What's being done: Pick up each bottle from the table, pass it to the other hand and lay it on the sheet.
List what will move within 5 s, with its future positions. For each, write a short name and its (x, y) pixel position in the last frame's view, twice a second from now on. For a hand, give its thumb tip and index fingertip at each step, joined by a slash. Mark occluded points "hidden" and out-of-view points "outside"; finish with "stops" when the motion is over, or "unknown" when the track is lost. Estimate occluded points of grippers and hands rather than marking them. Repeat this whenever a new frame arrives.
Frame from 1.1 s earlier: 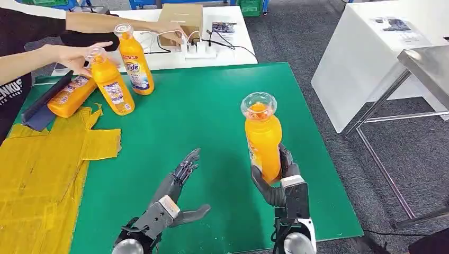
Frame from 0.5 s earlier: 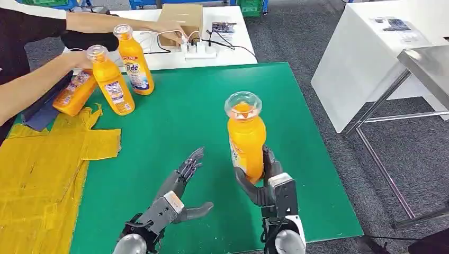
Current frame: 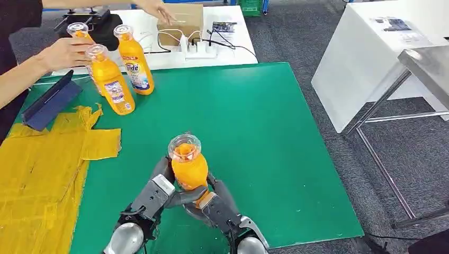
orange detergent bottle: (190, 171) (190, 172) (194, 174) (197, 173) (199, 171) (207, 169) (210, 171) (210, 171) (210, 171) (205, 168) (178, 155)
white smartphone: hidden (69, 64) (68, 61) (57, 53) (38, 42) (39, 47) (41, 48) (34, 48) (41, 48) (50, 51) (64, 63)
left robot hand: (206, 189)/(188, 133) (205, 187)/(187, 132) (205, 183)/(185, 140) (205, 179)/(184, 144) (204, 176)/(188, 144) (213, 190)/(201, 133) (210, 182)/(201, 147) (210, 182)/(200, 149) (211, 182)/(200, 149) (206, 179)/(195, 147) (182, 166)/(169, 136)
right robot hand: (184, 201)/(204, 173) (177, 207)/(204, 182) (179, 206)/(207, 183) (188, 201)/(212, 176) (198, 193)/(212, 161) (204, 188)/(217, 155) (203, 192)/(222, 157) (203, 193)/(222, 158) (203, 193)/(224, 159) (204, 193)/(226, 156) (204, 189)/(234, 142)
human hand on the left: (81, 46)/(94, 42) (76, 48)/(91, 59) (47, 74)/(57, 69) (23, 70)/(29, 66) (19, 56)/(24, 64) (21, 61)/(27, 65) (19, 63)/(25, 68) (21, 67)/(28, 68) (26, 65)/(36, 64) (29, 68)/(40, 65) (24, 92)/(31, 91)
human hand on the right: (166, 23)/(176, 20) outside outside (47, 52)/(69, 52) (26, 32)/(56, 47) (27, 35)/(58, 47) (38, 36)/(60, 52) (24, 39)/(51, 53) (35, 46)/(55, 45) (46, 53)/(61, 41) (57, 56)/(72, 55)

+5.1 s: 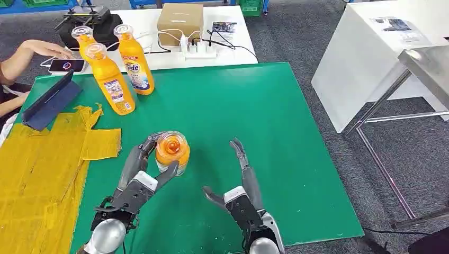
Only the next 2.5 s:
orange detergent bottle: (173, 152) (133, 141) (91, 141) (68, 159) (64, 168) (65, 172)
left robot hand: (177, 163)/(164, 133) (150, 150)/(140, 123) (131, 142)/(123, 120) (115, 148)/(105, 135) (122, 158)/(105, 135) (129, 164)/(108, 133)
right robot hand: (204, 188)/(235, 139) (215, 182)/(250, 133) (229, 169)/(270, 119) (226, 163)/(267, 112) (228, 167)/(267, 115) (230, 171)/(267, 119)
human hand on the left: (23, 96)/(29, 96) (19, 111)/(23, 114) (19, 111)/(22, 114) outside outside outside
human hand on the right: (59, 57)/(74, 58) (66, 69)/(82, 57) (68, 69)/(83, 56) outside outside outside

